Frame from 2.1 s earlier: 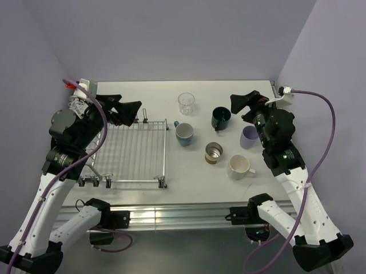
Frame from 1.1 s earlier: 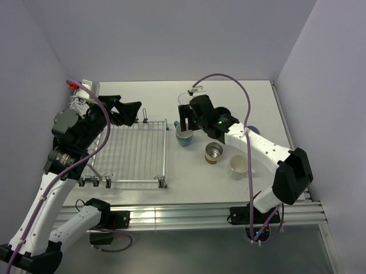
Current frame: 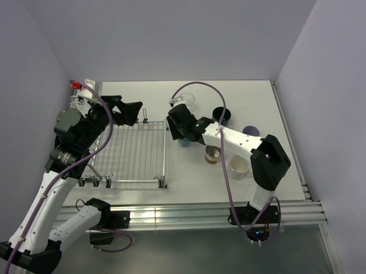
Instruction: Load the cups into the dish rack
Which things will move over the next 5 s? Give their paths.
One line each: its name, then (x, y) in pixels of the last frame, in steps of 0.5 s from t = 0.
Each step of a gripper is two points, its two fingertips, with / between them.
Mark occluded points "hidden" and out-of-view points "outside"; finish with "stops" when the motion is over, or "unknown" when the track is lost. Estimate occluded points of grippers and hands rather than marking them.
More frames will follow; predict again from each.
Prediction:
blue flower mug: (184, 134) (184, 134) (190, 134) (196, 109) (185, 107) (181, 103) (180, 101) (179, 100) (178, 101) (177, 102) (175, 103)
robot's left gripper: (121, 96)/(141, 102) (122, 97)/(142, 103) (124, 98)/(144, 103) (142, 95)/(157, 102) (161, 99)/(170, 105) (170, 104)/(176, 113) (174, 106)/(179, 115) (173, 105)/(178, 112) (173, 103)/(178, 110) (173, 104)/(177, 109) (169, 107)/(175, 112)
robot's right gripper: (175, 133)/(184, 130) (176, 135)/(181, 133) (184, 133)/(184, 133) (195, 101)/(195, 101) (186, 102)/(186, 102) (186, 97)/(186, 97) (186, 97)/(186, 97) (185, 97)/(185, 97) (184, 98)/(184, 98) (183, 98)/(183, 98) (184, 99)/(185, 100)

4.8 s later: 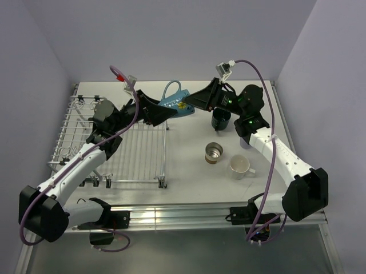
blue flower mug: (176, 103) (171, 103) (157, 107) (145, 115) (138, 126) (128, 131) (123, 133) stops
robot's left gripper: (172, 106)/(176, 110) (165, 106)/(172, 111) (145, 99)/(159, 100) (132, 122)/(148, 122) (127, 130)/(143, 131) (117, 131)/(133, 130) (114, 135)/(130, 133) (114, 133)/(130, 132) (114, 133)/(130, 132) (113, 132)/(133, 131) (113, 128)/(134, 127)
robot's right gripper: (182, 98)/(183, 99) (196, 94)/(200, 95) (207, 97)/(214, 100) (203, 103)/(212, 106) (201, 106)/(209, 109) (199, 109)/(207, 111) (198, 108)/(206, 111) (197, 109)/(205, 111) (196, 110)/(204, 112) stops

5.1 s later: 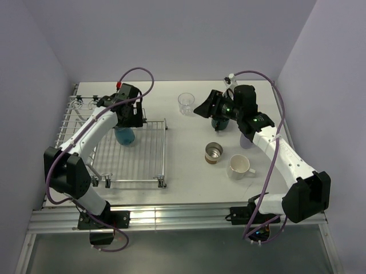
cream metal cup with brown band: (213, 153) (213, 153) (213, 153) (213, 153) (213, 153) (207, 142) (189, 115) (181, 108) (180, 105) stops
robot's left gripper: (115, 127)/(135, 126) (124, 119)/(146, 119) (137, 122)/(158, 124) (138, 122)/(159, 124) (139, 124)/(160, 125) (143, 125)/(164, 126) (167, 112)/(182, 116) (170, 110)/(184, 114) (167, 107)/(180, 111) stops
robot's right gripper: (194, 111)/(203, 113) (201, 117)/(212, 118) (204, 142)/(214, 142) (206, 149)/(216, 149) (204, 153)/(211, 153) (203, 142)/(203, 142) (186, 110)/(186, 110) (181, 105)/(181, 105) (181, 101)/(181, 102) stops

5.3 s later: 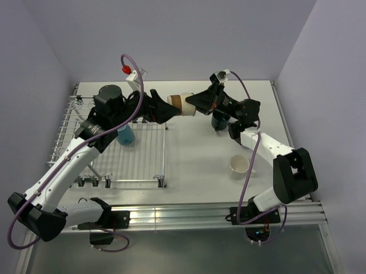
cream metal cup with brown band: (182, 104) (181, 107) (181, 109) (179, 111) (172, 110) (152, 112) (144, 120) (142, 125) (142, 126) (142, 129) (142, 130)
robot's left gripper: (167, 106)/(180, 110) (168, 107)/(180, 112) (172, 109)/(180, 114) (172, 110)/(180, 115) (162, 109)/(172, 112) (139, 110)/(155, 109) (134, 123)/(150, 123) (133, 126)/(149, 127) stops
robot's right gripper: (185, 100)/(184, 100) (183, 104)/(183, 104) (183, 105)/(183, 105) (184, 106)/(183, 107) (193, 104)/(195, 106) (205, 114)/(211, 116) (208, 118)/(214, 120) stops

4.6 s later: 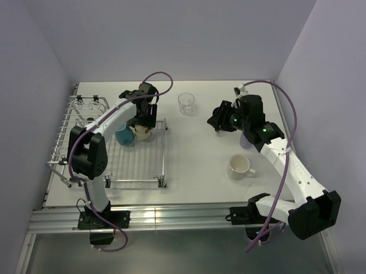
white mug: (240, 167) (240, 167) (240, 167) (240, 167) (240, 167) (240, 167) (240, 167) (240, 167) (234, 161) (212, 136) (194, 118)
robot's left gripper: (135, 127)/(150, 129) (134, 128)/(151, 130) (133, 123)/(153, 125) (135, 108)/(156, 109) (142, 106)/(163, 108) (143, 108)/(164, 110) (143, 109)/(163, 111) (141, 109)/(162, 111) (140, 111)/(161, 113) (153, 111)/(171, 114) (172, 113)/(184, 120)
robot's right gripper: (208, 121)/(215, 122) (208, 121)/(215, 123) (209, 121)/(217, 123) (220, 123)/(229, 125) (232, 143)/(241, 147) (230, 159)/(240, 161) (227, 163)/(236, 164) (228, 163)/(231, 164) (228, 160)/(228, 160) (209, 128)/(210, 129) (198, 110)/(199, 110)

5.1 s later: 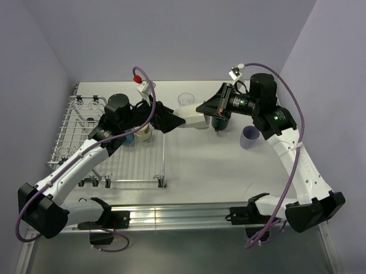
white mug: (192, 116) (185, 118) (184, 120) (179, 122) (171, 122) (159, 118) (147, 124) (147, 130) (148, 135) (150, 139) (151, 140)
robot's left gripper: (174, 112)/(184, 120) (180, 111)/(186, 125) (180, 114)/(183, 127) (176, 120)/(179, 133) (162, 120)/(173, 126) (146, 118)/(163, 120) (136, 124)/(154, 126) (137, 128)/(154, 131) (139, 134)/(156, 138) (141, 137)/(157, 142) (141, 137)/(158, 142)
robot's right gripper: (197, 109)/(197, 109) (194, 108)/(194, 109) (195, 110)/(195, 110) (196, 108)/(197, 111) (201, 109)/(205, 113) (211, 112)/(217, 115) (212, 113)/(219, 116) (213, 114)/(219, 117) (212, 116)/(219, 118) (212, 118)/(218, 121) (211, 119)/(218, 122)

